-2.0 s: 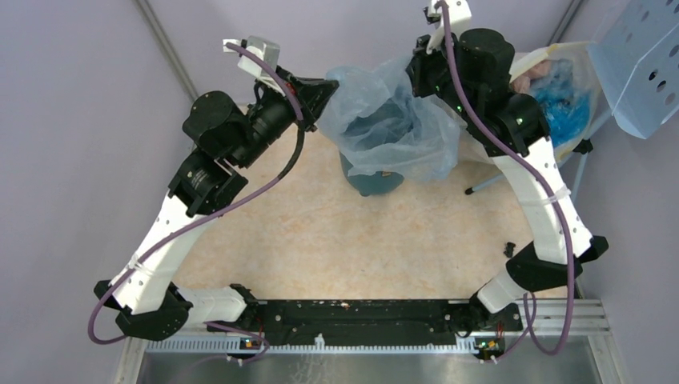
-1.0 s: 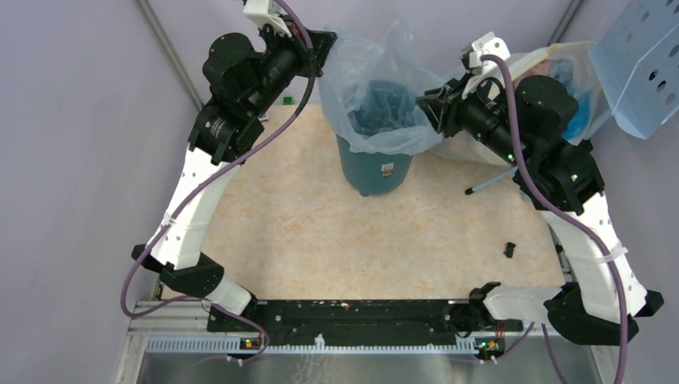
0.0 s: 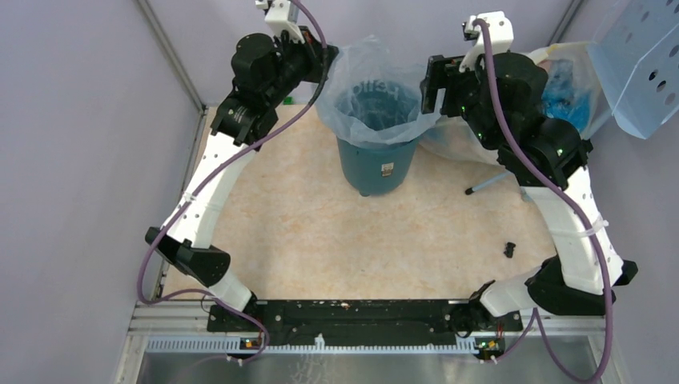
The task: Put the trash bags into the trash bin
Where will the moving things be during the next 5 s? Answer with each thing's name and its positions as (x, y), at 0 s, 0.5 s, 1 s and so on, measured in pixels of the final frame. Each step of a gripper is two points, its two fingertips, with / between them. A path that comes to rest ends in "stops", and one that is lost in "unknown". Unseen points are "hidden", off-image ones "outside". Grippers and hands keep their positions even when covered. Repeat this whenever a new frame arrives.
translucent blue trash bag: (376, 95) (370, 99) (381, 106) (372, 104) (372, 106) (368, 112) (350, 128) (350, 130) (353, 129) (357, 140) (355, 146)
teal trash bin: (377, 138) (377, 138) (377, 138) (377, 138) (377, 138) (377, 138) (358, 148) (361, 152) stops
robot's left gripper: (335, 48)/(335, 48) (333, 56)/(333, 56) (317, 79)/(317, 79) (309, 94)/(309, 94) (314, 100)/(314, 100) (313, 107)/(313, 107) (307, 110)/(307, 110) (308, 108)/(308, 108) (293, 110)/(293, 110) (286, 147)/(286, 147) (288, 167)/(288, 167)
robot's right gripper: (422, 82)/(460, 77) (412, 93)/(441, 89) (460, 96)/(461, 96) (430, 102)/(456, 104) (414, 105)/(441, 113) (419, 127)/(427, 131) (386, 145)/(392, 148) (392, 135)/(404, 144) (418, 140)/(418, 140) (435, 165)/(436, 165) (424, 171)/(424, 171)

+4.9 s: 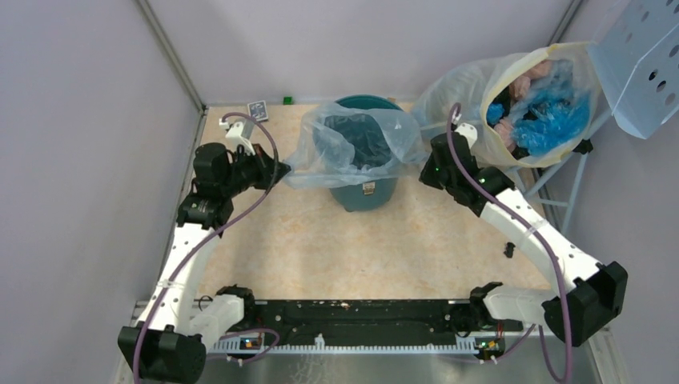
translucent blue trash bag: (355, 146) (353, 142) (354, 135) (357, 138) (358, 140) (352, 153) (355, 156) (355, 156) (357, 154) (363, 156) (368, 168)
teal trash bin: (363, 152) (362, 152) (362, 152) (361, 151) (360, 151) (357, 164) (356, 164) (356, 164) (356, 164) (359, 168) (366, 178)
robot's left gripper: (289, 167)/(289, 167) (281, 150)/(281, 150) (285, 140)/(285, 140) (295, 142)/(295, 142) (317, 139)/(317, 139) (315, 140)/(315, 140) (312, 149)/(312, 149) (311, 149)/(311, 149) (310, 147)/(310, 147) (312, 149)/(312, 149) (333, 147)/(333, 147)
robot's right gripper: (425, 171)/(425, 171) (429, 159)/(440, 160) (418, 135)/(436, 130) (428, 134)/(430, 134) (402, 139)/(403, 139) (393, 179)/(397, 179) (410, 169)/(433, 165) (373, 147)/(396, 128) (386, 137)/(387, 136) (410, 116)/(410, 116) (395, 155)/(395, 155)

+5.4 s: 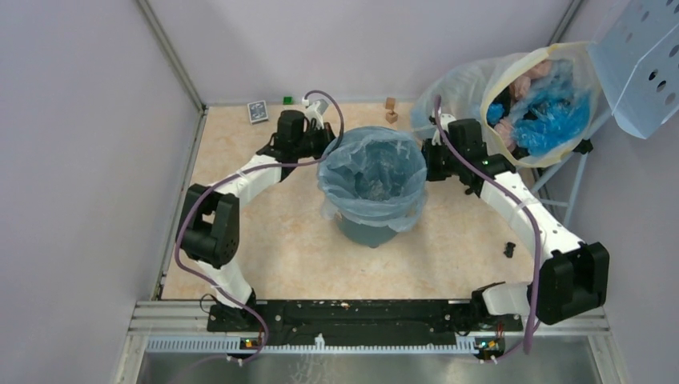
robot's left gripper: (350, 152)/(350, 152) (325, 156)/(325, 156) (327, 165)/(327, 165) (328, 174)/(328, 174) (326, 174)/(326, 174) (325, 175)/(325, 175) (324, 184)/(324, 184) (323, 190)/(324, 190) (286, 181)/(306, 173) (290, 175)/(310, 172) (296, 179)/(313, 179)
robot's right gripper: (411, 173)/(414, 173) (414, 141)/(427, 138) (385, 116)/(395, 106) (367, 124)/(379, 111) (419, 149)/(437, 144) (426, 194)/(438, 195) (420, 217)/(421, 217) (407, 216)/(409, 217) (433, 185)/(445, 186) (382, 154)/(383, 154) (370, 203)/(370, 203)

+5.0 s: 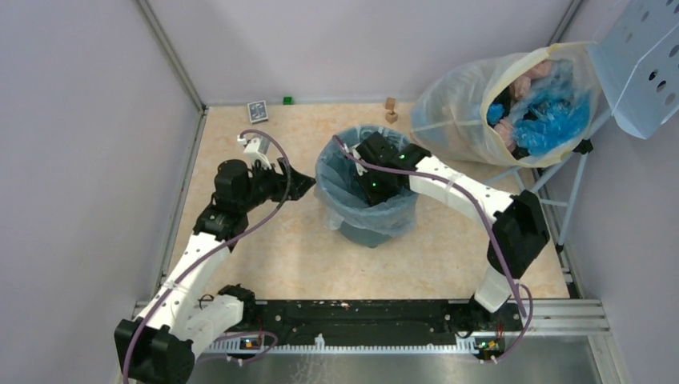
translucent blue trash bag: (367, 179) (367, 177) (366, 177) (365, 177) (365, 169) (364, 160) (364, 150) (363, 140) stops
teal trash bin: (368, 186) (367, 184) (367, 184) (366, 184) (366, 177) (366, 169) (366, 162) (364, 150) stops
robot's left gripper: (297, 180)/(314, 180) (305, 186)/(320, 185) (301, 182)/(318, 181) (275, 141)/(303, 141) (307, 140)/(332, 145) (322, 139)/(336, 143) (325, 129)/(327, 129) (313, 114)/(340, 118) (265, 145)/(298, 145) (266, 195)/(295, 195) (248, 191)/(277, 188)
robot's right gripper: (370, 206)/(370, 206) (368, 226)/(368, 226) (366, 219)/(367, 218) (361, 196)/(367, 193) (388, 164)/(411, 153) (425, 171)/(452, 164) (436, 182)/(460, 179) (419, 217)/(444, 214) (422, 212)/(447, 206) (449, 193)/(476, 193) (455, 198)/(481, 200)

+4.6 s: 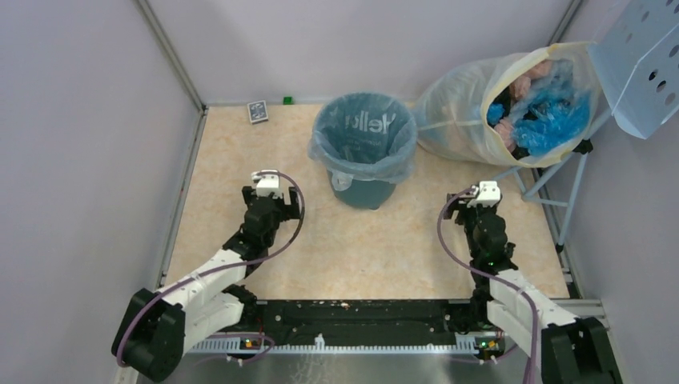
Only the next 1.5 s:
robot's left gripper: (265, 196)/(294, 196) (245, 193)/(274, 189) (252, 190)/(279, 193) (253, 186)/(280, 189)

